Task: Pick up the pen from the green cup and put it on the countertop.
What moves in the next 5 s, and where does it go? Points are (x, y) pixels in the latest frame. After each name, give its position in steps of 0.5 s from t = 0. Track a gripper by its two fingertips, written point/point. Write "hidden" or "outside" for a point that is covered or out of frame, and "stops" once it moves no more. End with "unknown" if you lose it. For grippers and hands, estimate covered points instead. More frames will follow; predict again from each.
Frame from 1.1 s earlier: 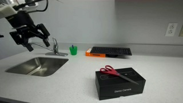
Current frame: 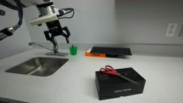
pen with blue cap: (73, 49) (73, 49) (73, 49) (73, 49) (74, 49) (74, 49) (75, 48) (77, 46) (78, 45) (81, 51) (82, 59)
green plastic cup: (73, 51) (73, 51) (73, 51) (73, 51) (73, 51) (73, 51) (77, 50) (78, 50) stops
gripper: (68, 43)/(56, 45) (72, 42)/(61, 43) (74, 43)/(64, 44) (77, 46)/(68, 47) (76, 46)/(68, 47) (75, 47)/(72, 47) (75, 46)/(74, 46) (77, 38)/(75, 38) (76, 37)/(75, 37) (81, 50)/(80, 50) (85, 52)/(80, 54)

